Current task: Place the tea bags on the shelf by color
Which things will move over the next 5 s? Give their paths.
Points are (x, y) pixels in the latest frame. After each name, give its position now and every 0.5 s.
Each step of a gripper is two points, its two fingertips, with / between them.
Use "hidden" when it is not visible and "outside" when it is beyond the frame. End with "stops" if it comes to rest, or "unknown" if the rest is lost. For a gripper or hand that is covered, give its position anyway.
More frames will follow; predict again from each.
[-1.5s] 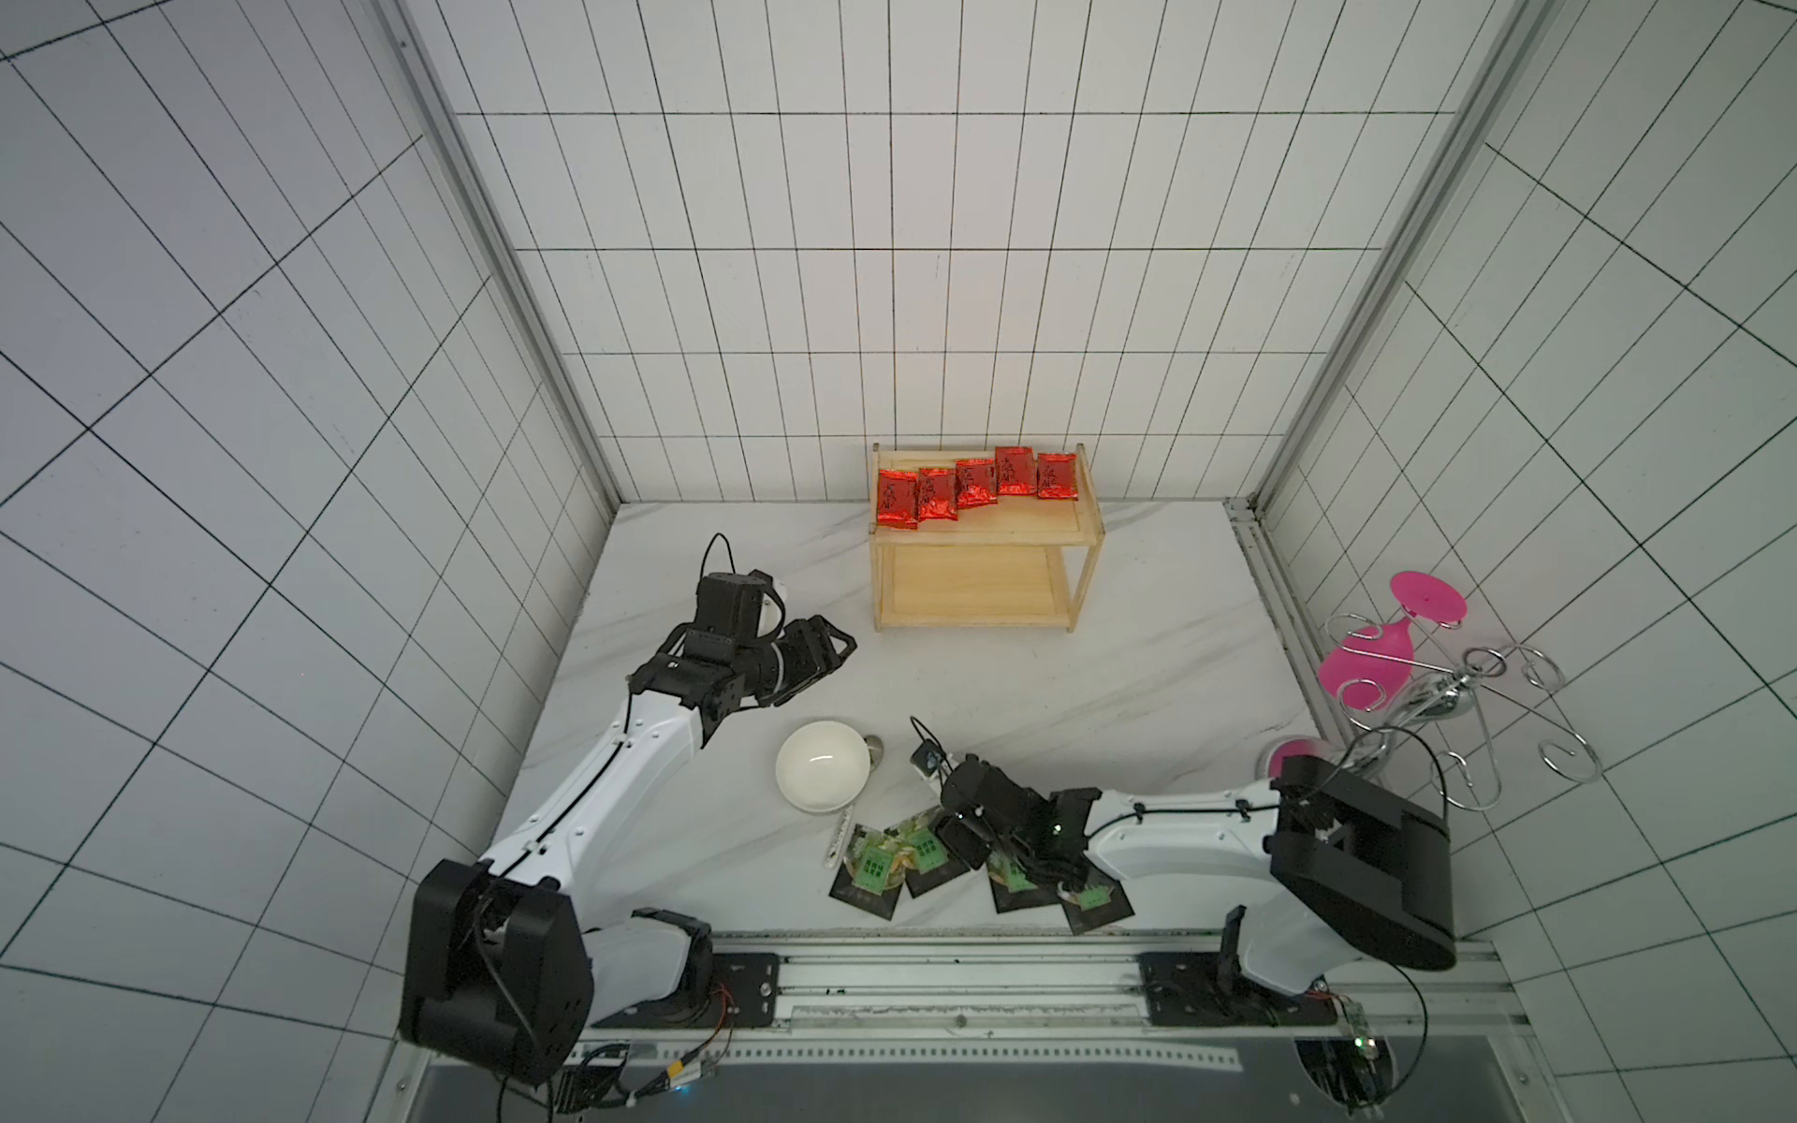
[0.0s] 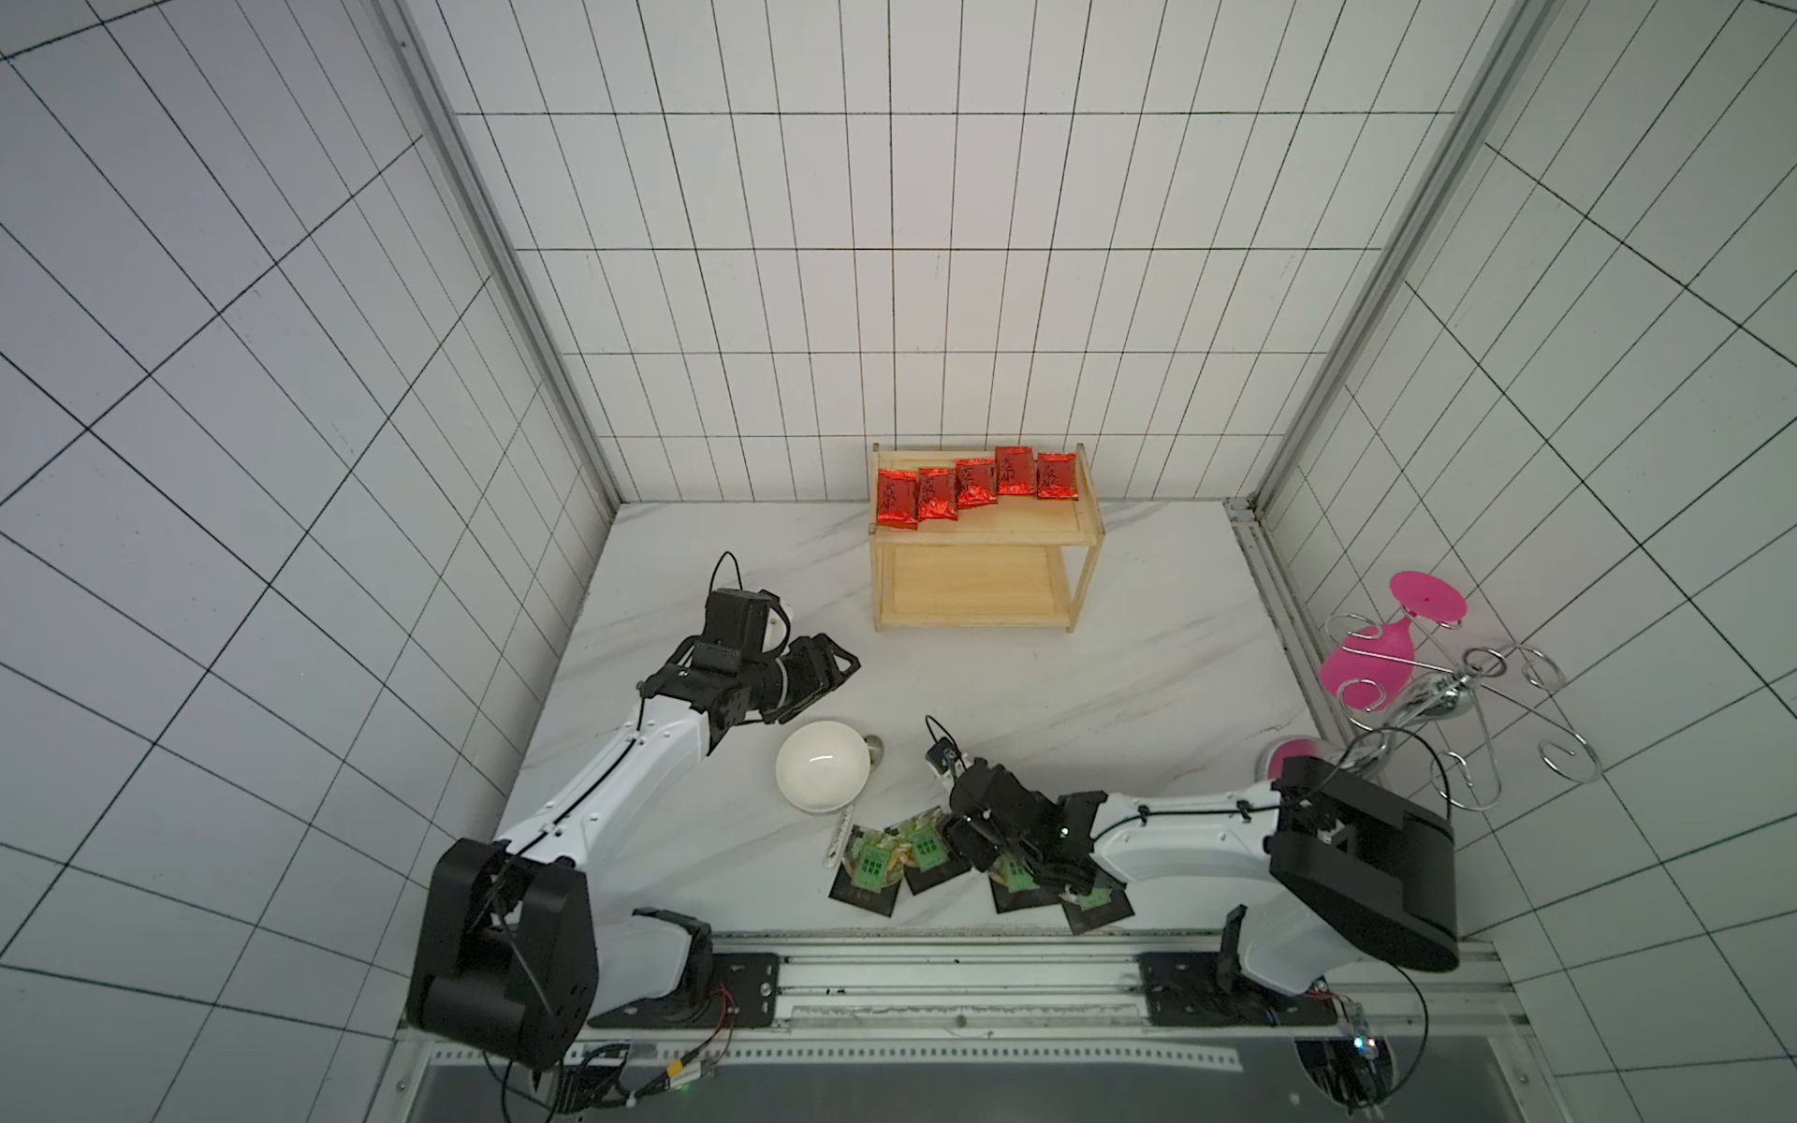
green tea bag: (932, 848) (946, 820) (960, 792) (974, 764) (974, 766) (980, 766) (971, 758) stops
robot's left gripper: (824, 688)/(858, 664) (826, 689)/(860, 665) (850, 702)/(885, 681) (943, 734)/(970, 727) (958, 752)/(982, 747) (951, 759)/(974, 755) (949, 756)/(967, 751) (942, 753)/(961, 747) (932, 763)/(956, 759) (924, 748)/(948, 743) (929, 750)/(951, 745)
robot's right gripper: (943, 821)/(978, 785) (938, 805)/(977, 768) (943, 804)/(985, 770) (983, 730)/(1022, 716) (997, 750)/(1019, 755) (992, 749)/(1012, 757) (976, 741)/(990, 753) (982, 739)/(993, 751) (1001, 746)/(1015, 756) (999, 760)/(1015, 772) (985, 750)/(997, 763)

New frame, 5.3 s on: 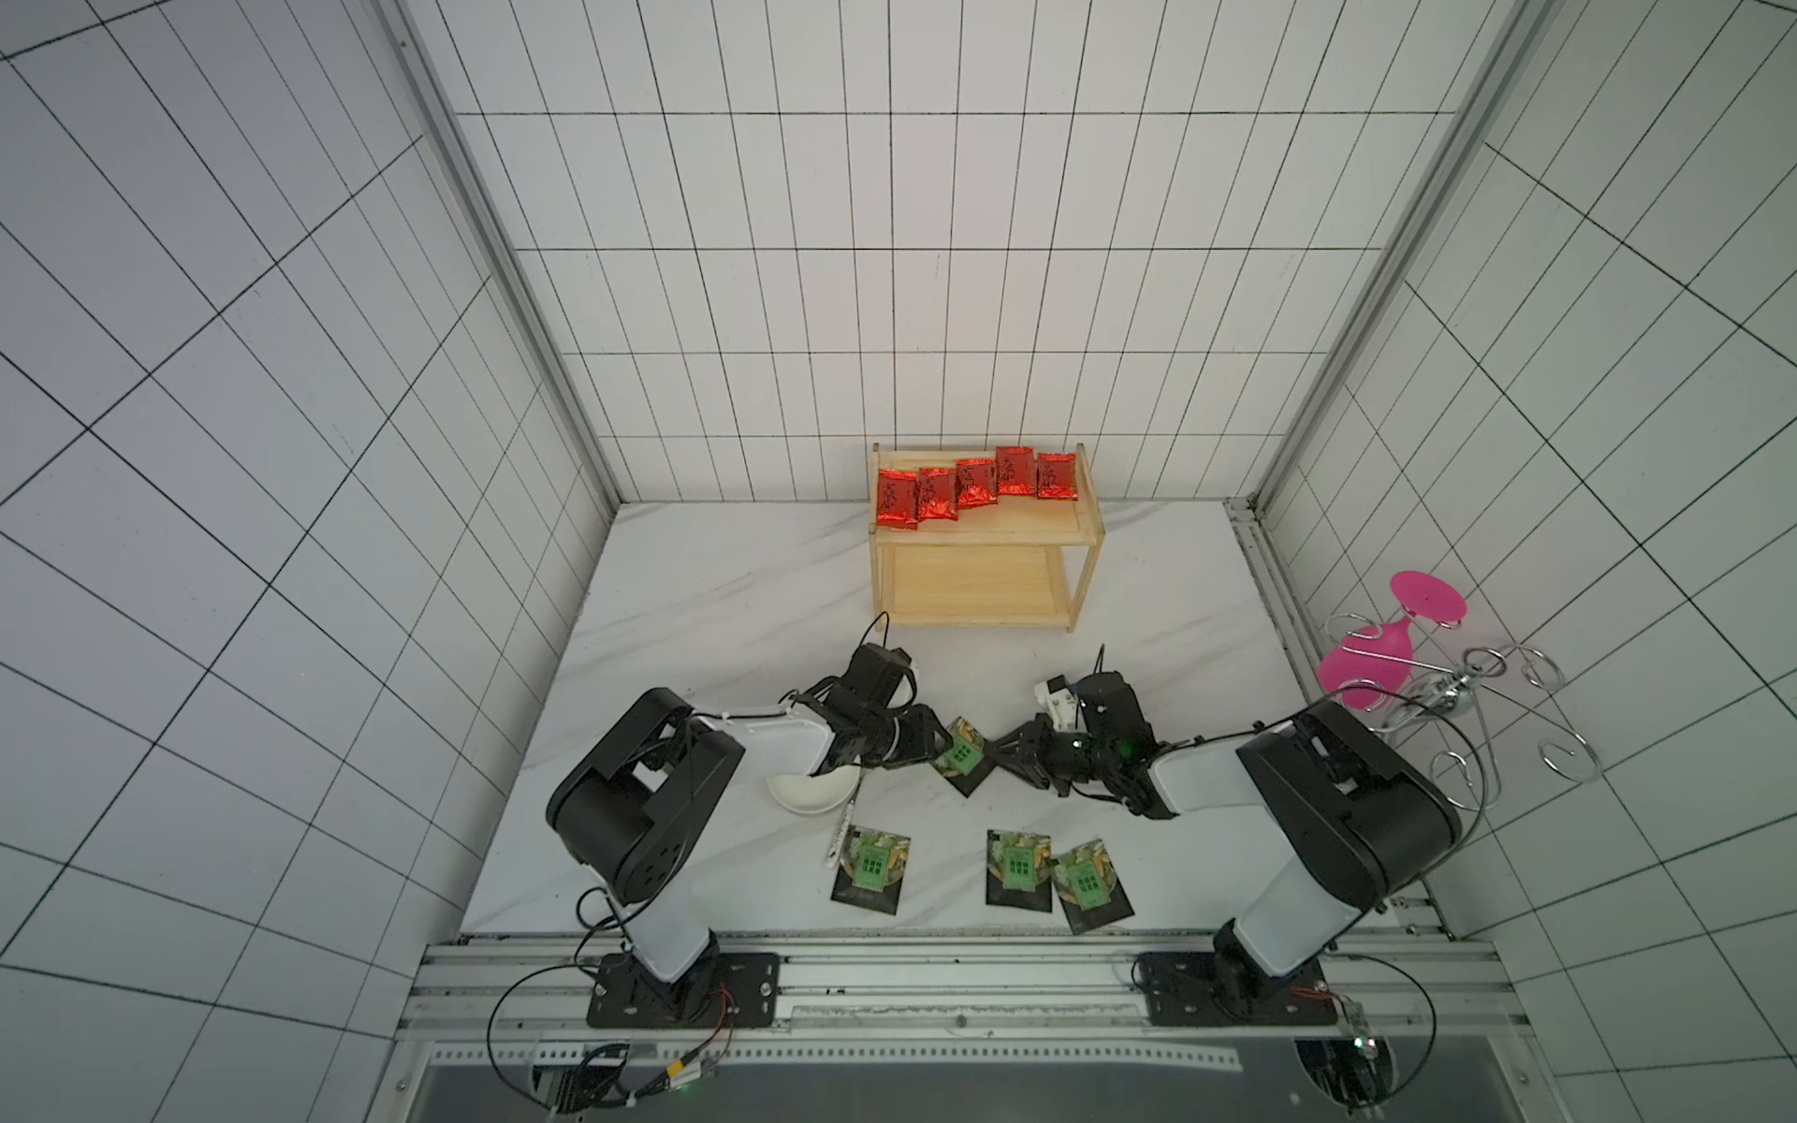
green tea bag: (966, 755) (963, 705) (946, 591) (918, 573) (906, 582) (906, 591) (907, 594) (907, 597) stops
green tea bag: (870, 870) (870, 870) (870, 870) (870, 870) (870, 870) (870, 870) (870, 870) (870, 870) (870, 870) (870, 869) (896, 831)
robot's left gripper: (930, 750)/(951, 745) (861, 660)/(885, 649) (804, 645)/(829, 631) (791, 653)/(818, 639) (790, 654)/(817, 640) (790, 654)/(817, 640) (787, 654)/(814, 639) (787, 654)/(813, 639) (791, 659)/(816, 643) (793, 670)/(819, 654) (801, 677)/(826, 661)
robot's right gripper: (984, 751)/(990, 757) (997, 705)/(998, 706) (958, 586)/(959, 586) (932, 577)/(932, 578) (920, 585)/(921, 587) (914, 594)/(922, 603) (915, 592)/(937, 611) (915, 624)/(946, 629) (900, 803)/(929, 768) (870, 878)/(889, 823) (898, 830)/(924, 785)

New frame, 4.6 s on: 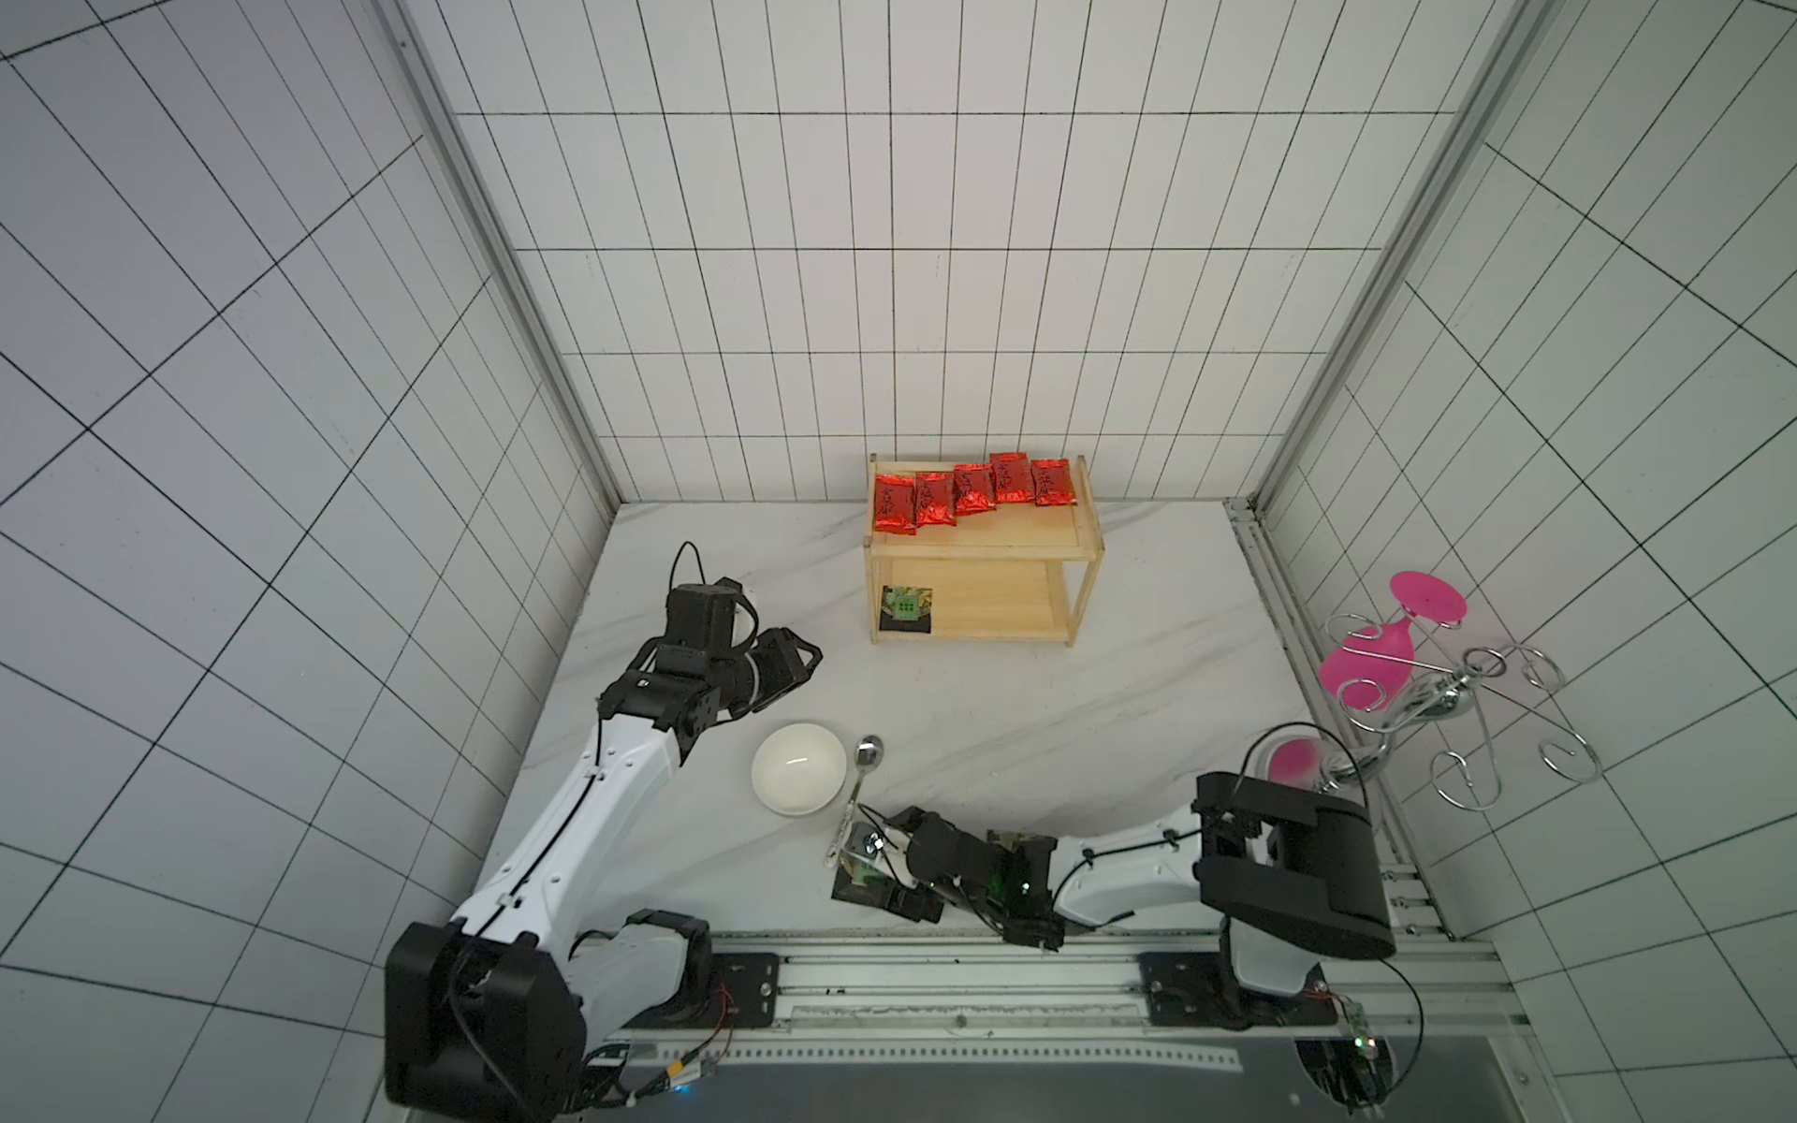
green tea bag: (870, 868) (900, 825) (929, 783) (947, 759) (949, 761) (949, 759) (937, 752) (929, 748) stops
robot's left gripper: (795, 671)/(820, 655) (804, 678)/(829, 662) (868, 706)/(893, 693) (927, 729)/(950, 722) (934, 735)/(955, 730) (927, 744)/(947, 740) (916, 741)/(936, 736) (900, 713)/(925, 704) (903, 738)/(929, 730) stops
robot's right gripper: (870, 875)/(889, 821) (905, 820)/(933, 777) (954, 755)/(987, 722) (969, 756)/(1000, 738) (977, 762)/(999, 759) (971, 760)/(991, 763) (964, 747)/(968, 750) (967, 740)/(968, 740) (962, 744)/(968, 748) (952, 741)/(961, 747) (938, 736)/(940, 737)

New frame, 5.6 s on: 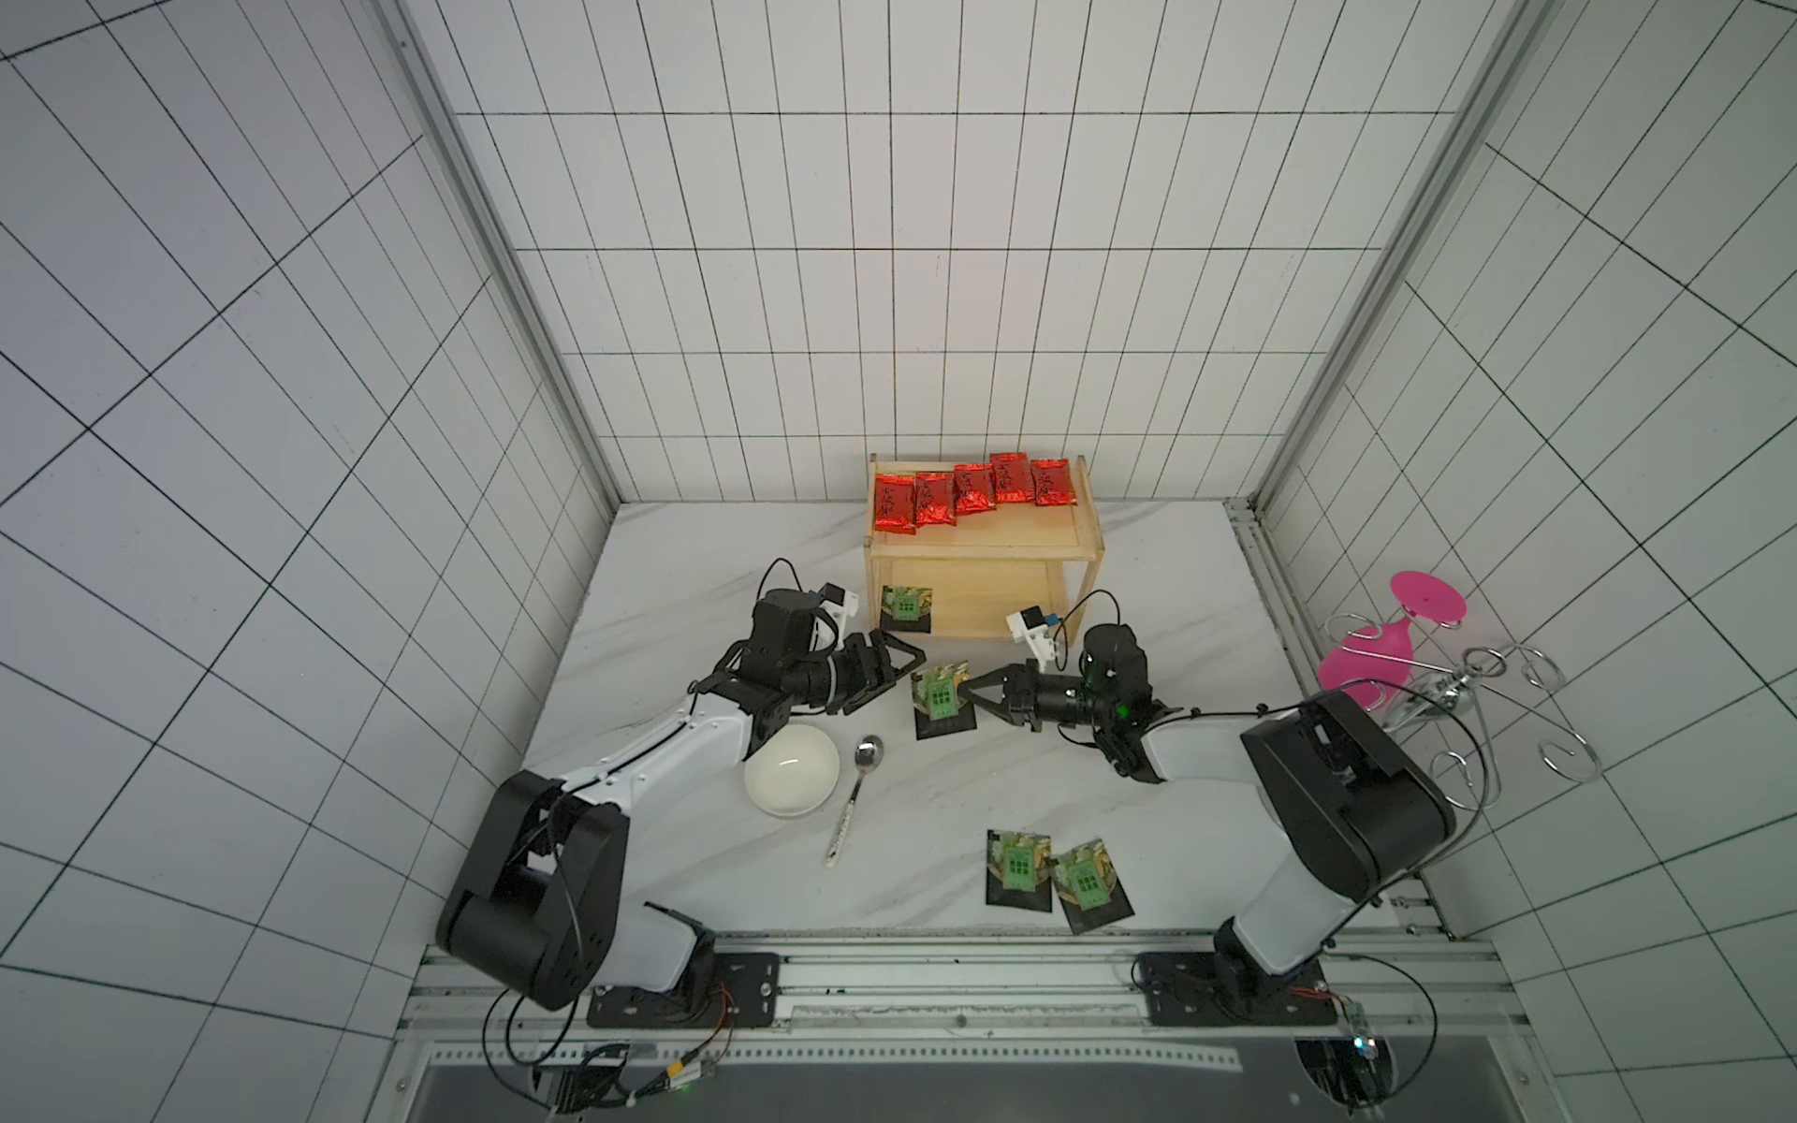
green tea bag: (943, 699) (937, 703) (937, 703) (940, 676) (944, 658) (971, 627) (962, 602) (956, 597) (955, 606) (949, 612) (938, 620)
robot's left gripper: (895, 679)/(924, 658) (913, 690)/(930, 670) (917, 677)/(917, 676) (920, 645)/(920, 644) (918, 629)/(918, 629) (872, 630)/(892, 602) (833, 653)/(860, 627) (833, 660)/(860, 633) (831, 658)/(857, 631) (829, 657)/(855, 629) (852, 677)/(883, 653)
robot's right gripper: (958, 689)/(958, 690) (951, 689)/(951, 689) (948, 698)/(948, 699) (969, 663)/(974, 686) (950, 668)/(950, 668) (982, 635)/(982, 636) (968, 601)/(968, 602) (958, 609)/(960, 613) (955, 596)/(969, 618) (954, 619)/(977, 637) (970, 750)/(1002, 742)

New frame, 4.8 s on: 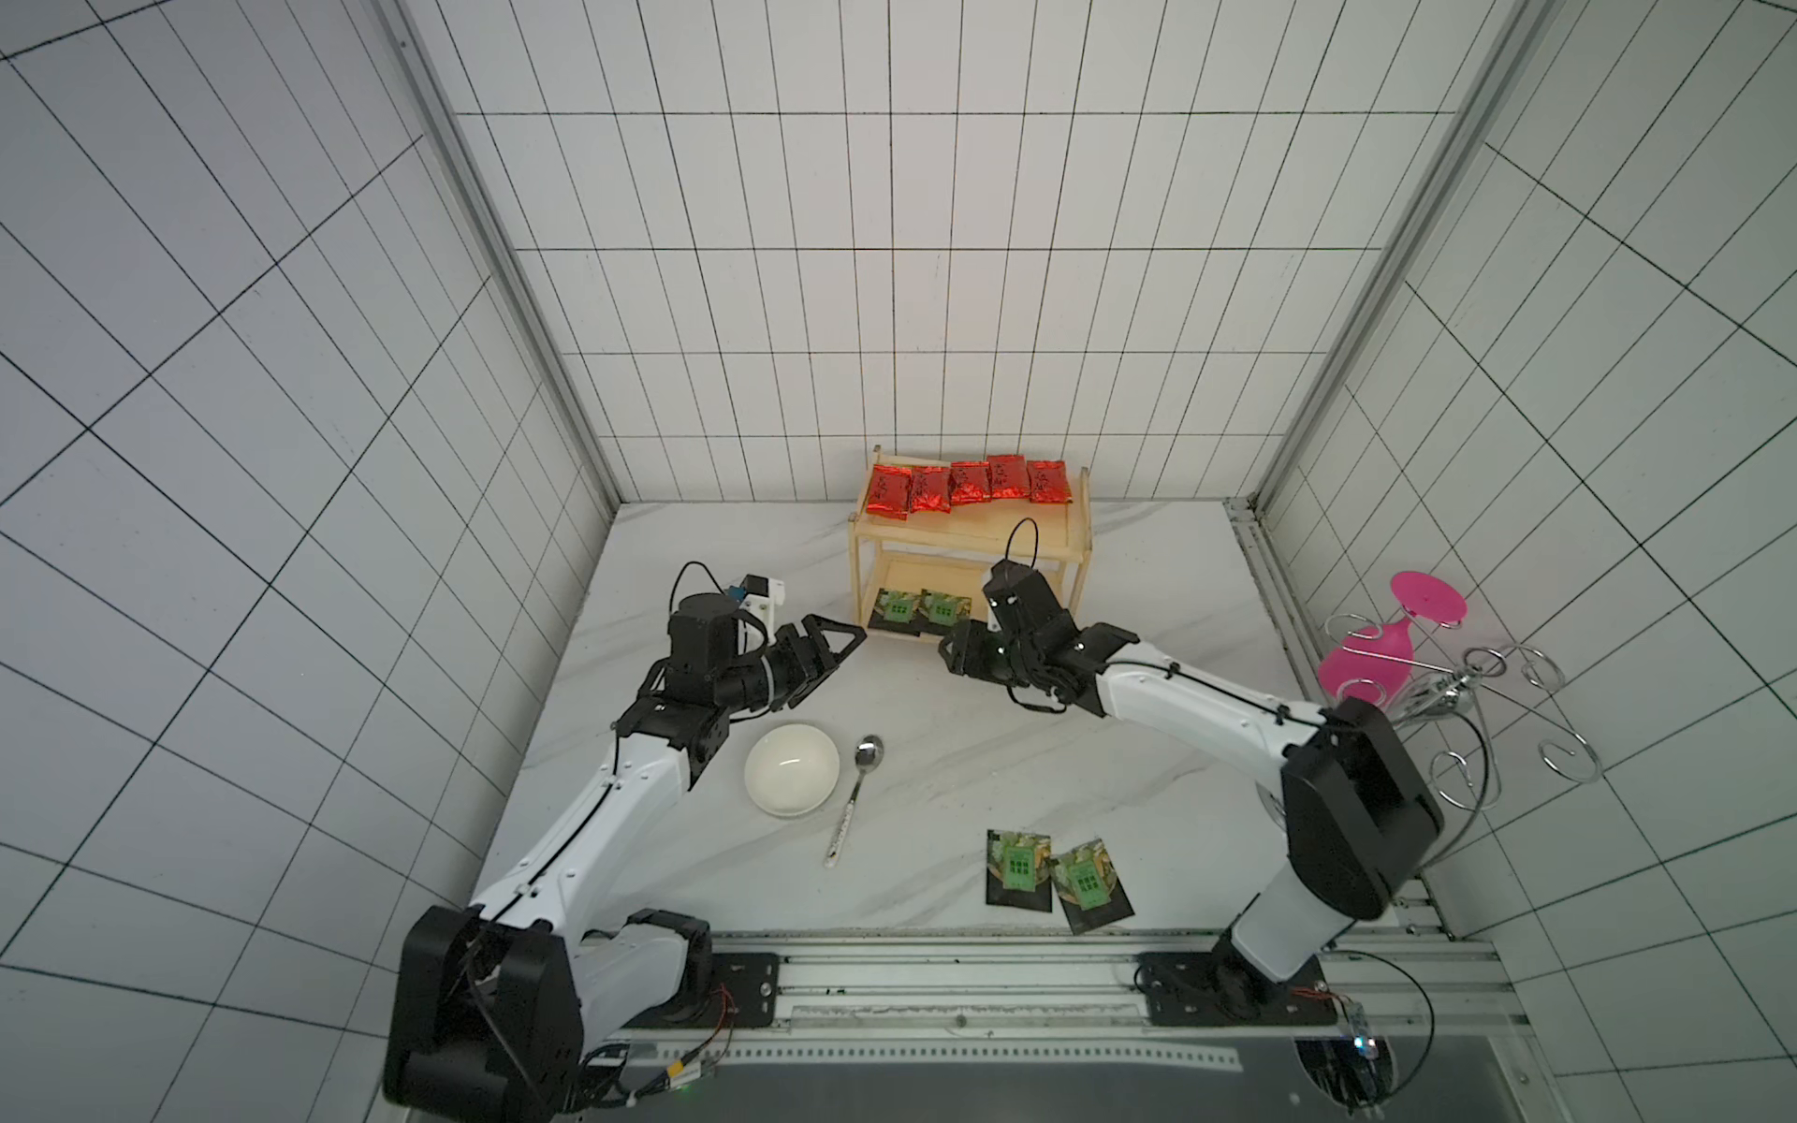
green tea bag: (1019, 870) (1019, 870) (1019, 870) (1014, 835) (1005, 780) (1008, 780) (1011, 778) (1007, 764) (999, 738) (991, 724) (982, 699)
robot's left gripper: (837, 661)/(863, 634) (851, 684)/(884, 659) (866, 694)/(899, 671) (867, 696)/(900, 673) (932, 751)/(962, 742) (986, 777)/(1008, 773) (985, 779)/(1005, 776) (964, 763)/(992, 754) (953, 727)/(974, 707) (969, 709)/(974, 703) (963, 699)/(963, 698)
robot's right gripper: (940, 649)/(969, 656) (990, 775)/(1019, 764) (998, 874)/(1015, 858) (1003, 863)/(1021, 854) (999, 779)/(1017, 773) (1030, 773)/(1045, 777) (1029, 769)/(1041, 777) (1017, 766)/(1017, 766) (1006, 720)/(1006, 720) (996, 716)/(996, 716) (1002, 696)/(1006, 712)

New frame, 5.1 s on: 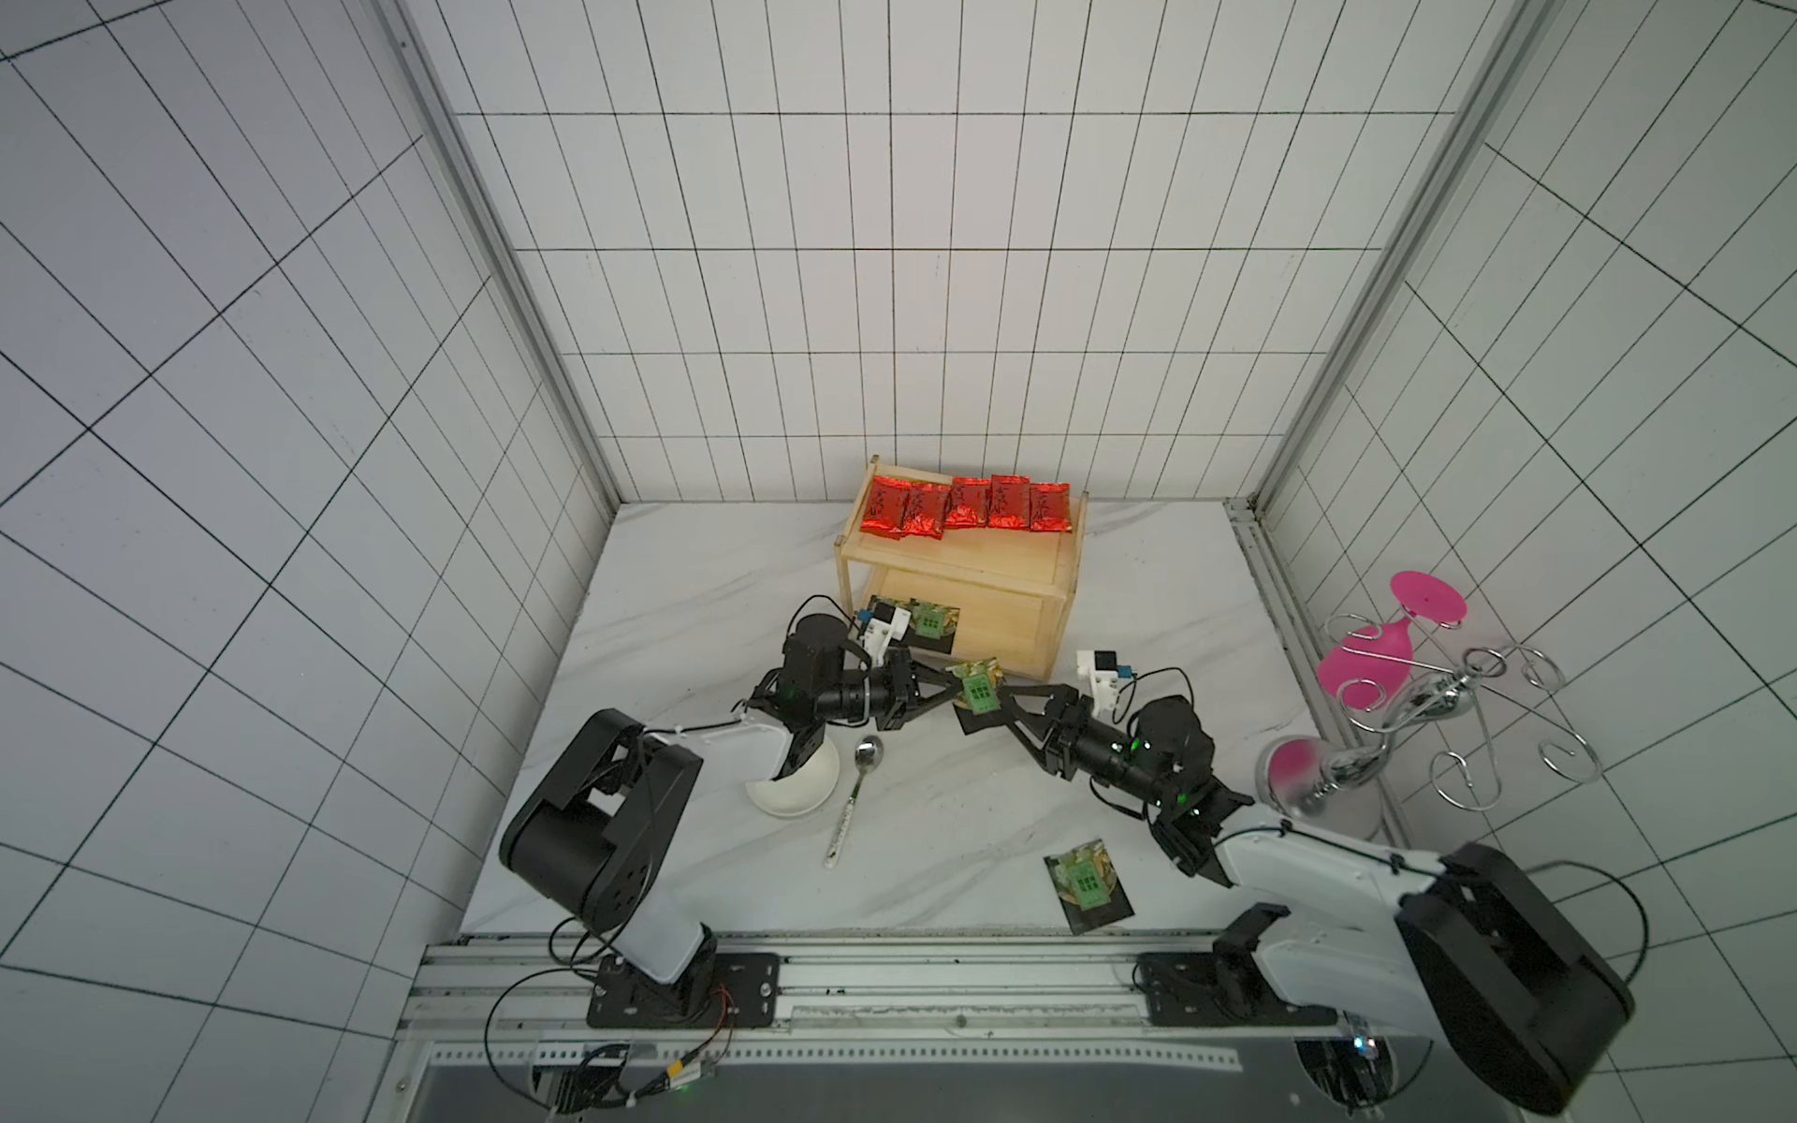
green tea bag: (980, 693) (983, 679) (985, 671) (987, 669) (981, 649) (969, 619) (964, 619) stops
robot's left gripper: (962, 686)/(962, 686) (963, 662)/(963, 662) (963, 667)/(964, 666) (964, 665)/(964, 665) (818, 634)/(835, 607) (767, 689)/(803, 657) (735, 687)/(775, 654) (737, 688)/(777, 656) (736, 678)/(775, 646) (739, 668)/(775, 636) (774, 674)/(806, 645)
robot's right gripper: (999, 692)/(1003, 715) (1019, 688)/(1022, 715) (1003, 680)/(1004, 696) (998, 688)/(998, 689) (979, 647)/(980, 647) (974, 626)/(974, 627) (968, 625)/(969, 626) (952, 627)/(960, 647) (946, 599)/(963, 644) (940, 628)/(965, 672) (966, 667)/(987, 677)

